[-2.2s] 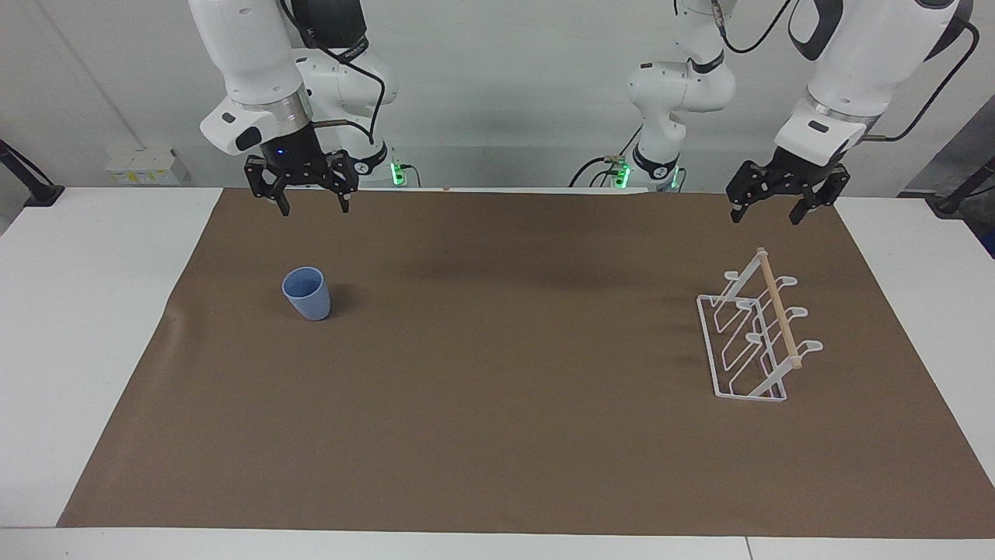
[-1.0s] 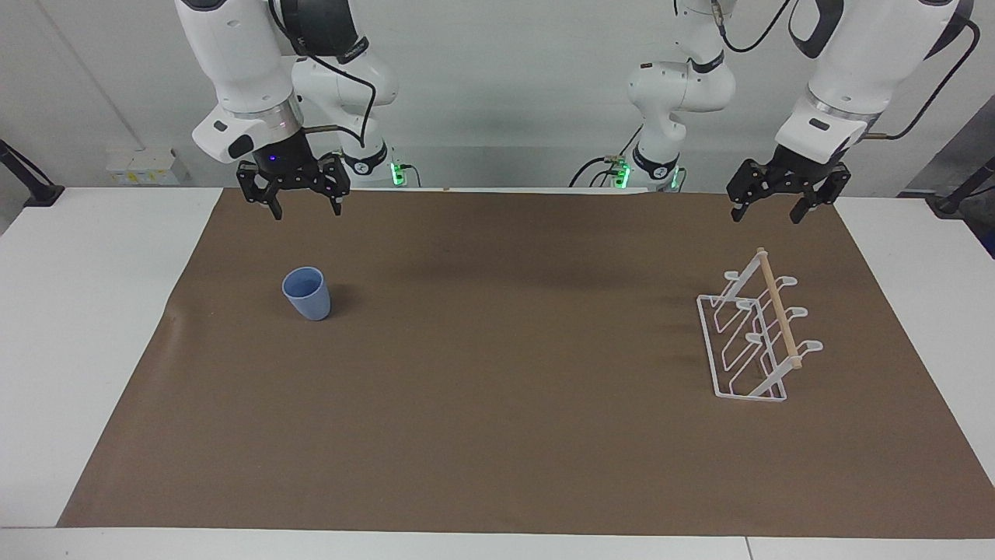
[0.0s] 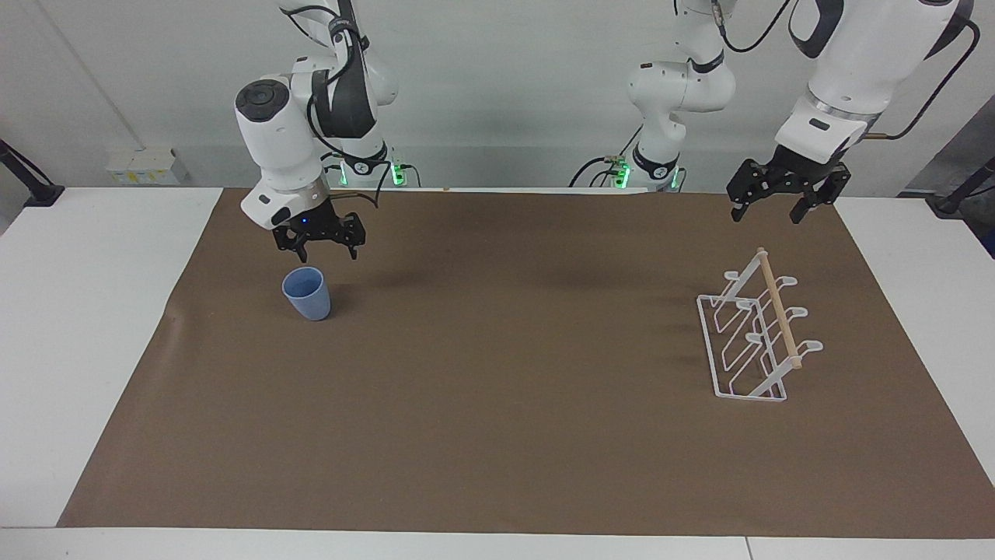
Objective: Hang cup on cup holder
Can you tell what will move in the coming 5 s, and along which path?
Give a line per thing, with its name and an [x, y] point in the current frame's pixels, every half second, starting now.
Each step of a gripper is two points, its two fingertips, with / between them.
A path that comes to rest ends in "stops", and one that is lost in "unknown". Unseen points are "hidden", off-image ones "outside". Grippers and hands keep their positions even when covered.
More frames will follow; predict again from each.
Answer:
blue plastic cup: [308, 294] [308, 294] [308, 295] [311, 299] [315, 295] [318, 286] [336, 279] [362, 272] [508, 249] [547, 221] [547, 208]
robot's left gripper: [739, 217]/[794, 218] [740, 217]/[794, 218] [740, 217]/[795, 218] [741, 217]/[795, 218] [741, 217]/[795, 218] [740, 217]/[795, 218] [733, 216]/[787, 218] [723, 215]/[776, 219] [715, 212]/[770, 228] [666, 205]/[707, 240] [637, 187]/[653, 226]
robot's right gripper: [305, 256]/[352, 253] [314, 283]/[358, 279] [317, 291]/[360, 286] [327, 293]/[341, 292] [326, 288]/[329, 288] [332, 272]/[334, 272] [343, 256]/[346, 255] [428, 250]/[431, 249] [531, 225]/[534, 224] [555, 204]/[557, 203] [554, 194]/[556, 193]

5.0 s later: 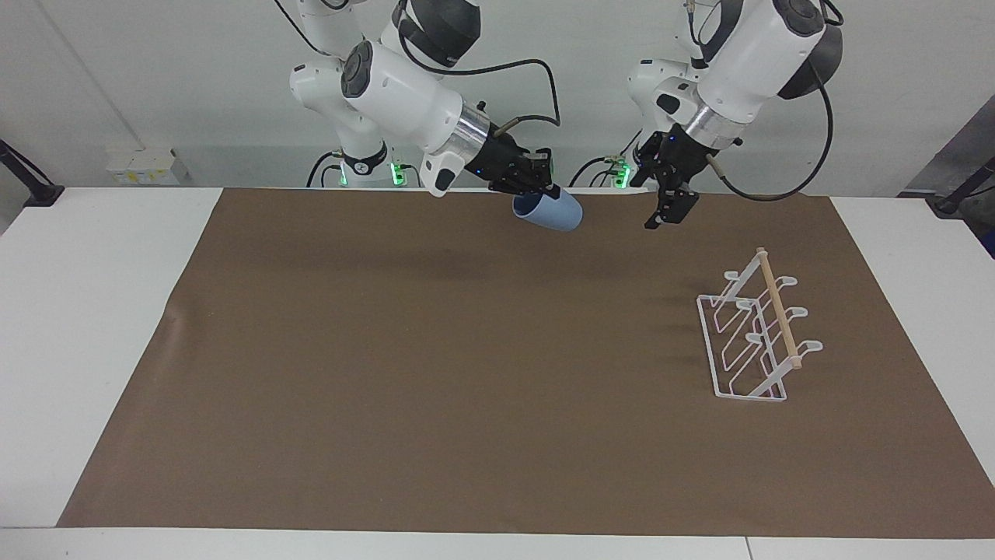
blue plastic cup: [547, 208] [549, 204] [550, 201] [551, 199] [552, 195] [552, 194] [550, 191] [547, 188] [548, 189] [555, 191] [595, 190]
robot's left gripper: [639, 188]/[656, 227] [597, 183]/[604, 221] [585, 187]/[593, 224] [560, 186]/[569, 223] [556, 185]/[569, 223] [553, 191]/[563, 221] [553, 192]/[562, 219] [550, 188]/[558, 216] [551, 189]/[560, 217] [567, 189]/[577, 218] [615, 192]/[627, 220]
robot's right gripper: [555, 193]/[557, 193] [556, 189]/[558, 189] [556, 189]/[558, 189] [559, 186]/[561, 186] [559, 186]/[561, 185] [558, 183]/[561, 183] [558, 182]/[560, 182] [544, 182]/[571, 180] [536, 181]/[573, 178] stops

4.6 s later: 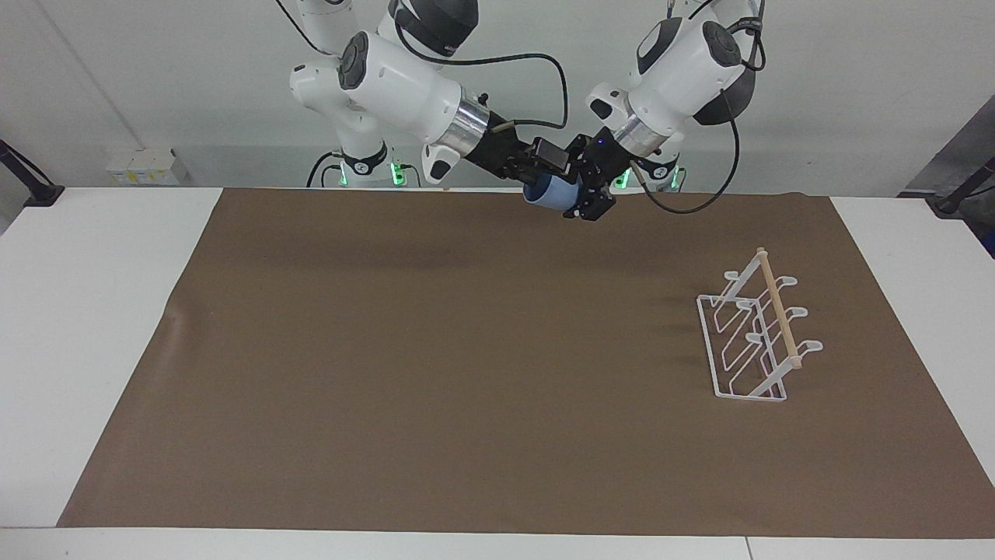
blue plastic cup: [557, 191] [605, 190] [644, 185] [684, 181] [729, 214] [740, 273] [734, 301] [757, 301] [774, 297] stops
robot's left gripper: [577, 190]/[587, 218] [625, 193]/[639, 220] [676, 185]/[692, 209] [732, 185]/[753, 206] [774, 206]/[801, 224] [754, 274]/[764, 299] [756, 303]/[753, 327] [802, 300]/[805, 324] [809, 288]/[812, 313] [810, 277]/[821, 300] [801, 289]/[811, 313]
robot's right gripper: [536, 180]/[574, 177] [536, 181]/[574, 175] [516, 201]/[559, 186] [472, 224]/[521, 211] [410, 230]/[463, 221] [322, 219]/[379, 215] [282, 218]/[338, 218] [261, 218]/[315, 219] [254, 221]/[309, 221] [255, 221]/[309, 221] [269, 219]/[324, 217]

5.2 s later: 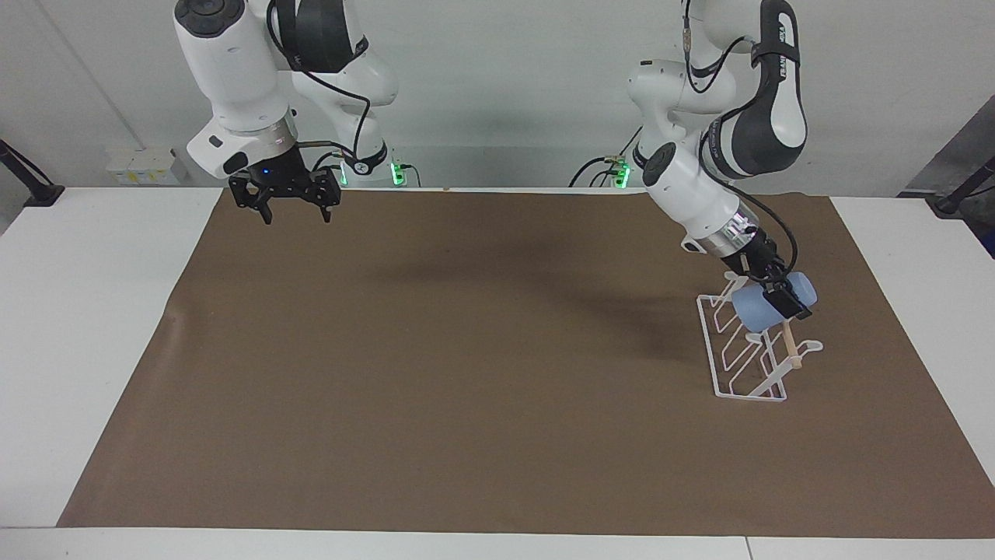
blue plastic cup: [773, 302] [774, 309] [775, 312] [780, 321] [783, 327] [773, 339] [745, 356] stops
robot's left gripper: [800, 292]/[810, 316] [801, 300]/[811, 324] [804, 304]/[814, 329] [806, 311]/[816, 335] [810, 320]/[819, 344] [816, 321]/[826, 347] [815, 316]/[827, 348] [810, 306]/[829, 337] [779, 273]/[810, 301] [747, 251]/[787, 277] [761, 238]/[815, 258]

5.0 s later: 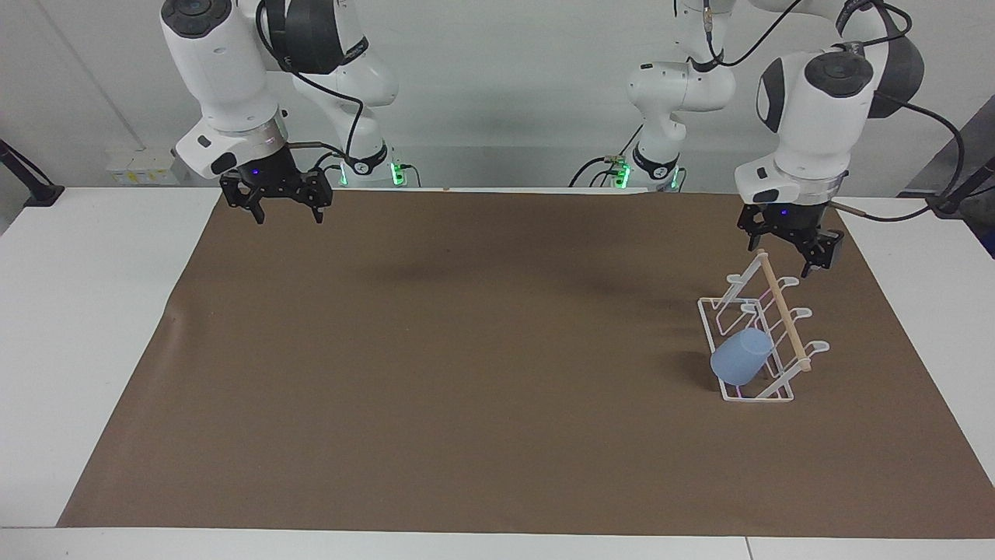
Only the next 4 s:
robot's left gripper: [761, 242]/[814, 263] [759, 198]/[815, 210] [786, 202]/[842, 211] [772, 199]/[828, 208] [770, 195]/[825, 204] [776, 197]/[833, 205] [762, 195]/[820, 200] stops

